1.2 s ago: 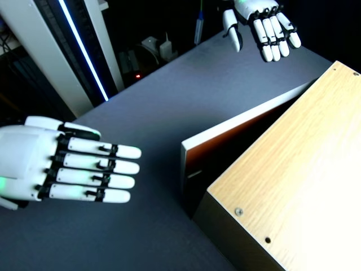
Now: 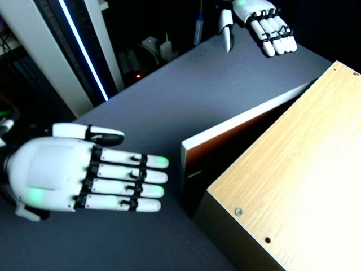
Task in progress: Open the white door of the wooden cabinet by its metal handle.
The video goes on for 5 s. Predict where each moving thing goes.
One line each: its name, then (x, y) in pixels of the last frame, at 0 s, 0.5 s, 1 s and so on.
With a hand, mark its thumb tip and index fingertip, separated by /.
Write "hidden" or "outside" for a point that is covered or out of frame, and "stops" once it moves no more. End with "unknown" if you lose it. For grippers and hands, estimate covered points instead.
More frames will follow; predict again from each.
white cabinet door with brown inner face: (237, 137) (239, 143) (243, 151) (243, 151) (243, 151) (243, 151) (243, 151) (243, 152) (244, 153) (240, 142) (235, 131)
left robot hand: (124, 137)/(168, 163) (137, 137)/(184, 163) (142, 135)/(193, 158) (139, 128)/(190, 146) (135, 130)/(184, 146) (134, 147)/(181, 173) (143, 155)/(190, 188) (148, 157)/(197, 192) (151, 156)/(200, 193) (141, 142)/(190, 174) (128, 125)/(178, 147)
right robot hand: (228, 52)/(272, 56) (231, 52)/(272, 56) (230, 52)/(271, 56) (230, 53)/(270, 57) (230, 53)/(270, 58) (230, 53)/(270, 58) (229, 54)/(269, 59) (227, 55)/(267, 61) stops

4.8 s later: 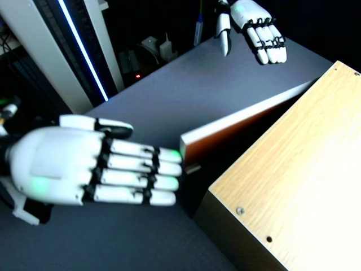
white cabinet door with brown inner face: (236, 134) (232, 126) (233, 129) (232, 125) (230, 114) (230, 102) (236, 88) (240, 83) (246, 78) (252, 74) (255, 73)
left robot hand: (133, 130)/(182, 157) (121, 117)/(171, 133) (130, 131)/(180, 155) (142, 123)/(195, 143) (147, 104)/(199, 116) (141, 88)/(193, 89) (146, 74)/(190, 70) (155, 71)/(196, 66) (166, 61)/(201, 55) (176, 47)/(209, 41) (176, 41)/(208, 35)
right robot hand: (225, 56)/(265, 64) (225, 54)/(265, 62) (225, 55)/(264, 63) (224, 55)/(263, 63) (226, 55)/(265, 63) (227, 53)/(267, 60) (229, 51)/(271, 58) (233, 48)/(275, 57) (236, 47)/(279, 56) (237, 47)/(277, 57) (237, 47)/(276, 57)

